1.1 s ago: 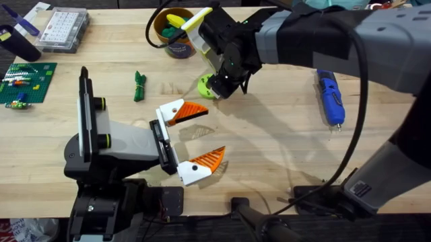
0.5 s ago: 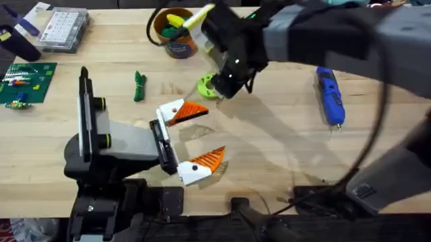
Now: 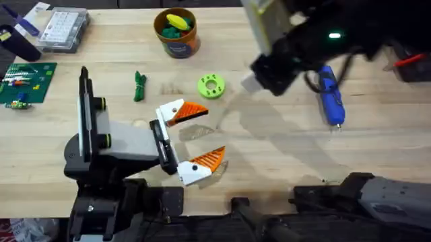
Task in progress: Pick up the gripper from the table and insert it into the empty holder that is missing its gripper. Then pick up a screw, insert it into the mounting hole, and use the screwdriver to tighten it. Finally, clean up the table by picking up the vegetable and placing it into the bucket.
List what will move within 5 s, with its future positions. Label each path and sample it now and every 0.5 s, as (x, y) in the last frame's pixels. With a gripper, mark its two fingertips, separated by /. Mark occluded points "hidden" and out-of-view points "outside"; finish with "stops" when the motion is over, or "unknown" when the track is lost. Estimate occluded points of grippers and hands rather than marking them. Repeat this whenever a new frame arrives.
robot's right gripper: (247, 82)/(251, 77) (280, 102)/(313, 67) (279, 118)/(309, 82) (242, 112)/(265, 82) (223, 108)/(244, 82) (212, 109)/(230, 86) (207, 104)/(225, 83) (202, 99)/(215, 83) (204, 96)/(214, 84) (208, 98)/(214, 90) (211, 94)/(211, 94)

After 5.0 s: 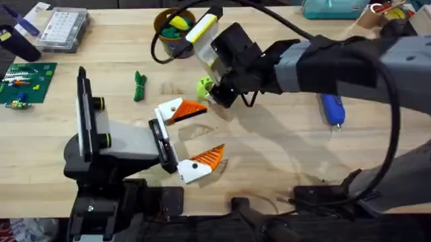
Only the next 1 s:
robot's right gripper: (211, 94)/(211, 94) (211, 91)/(211, 91) (213, 75)/(213, 75)

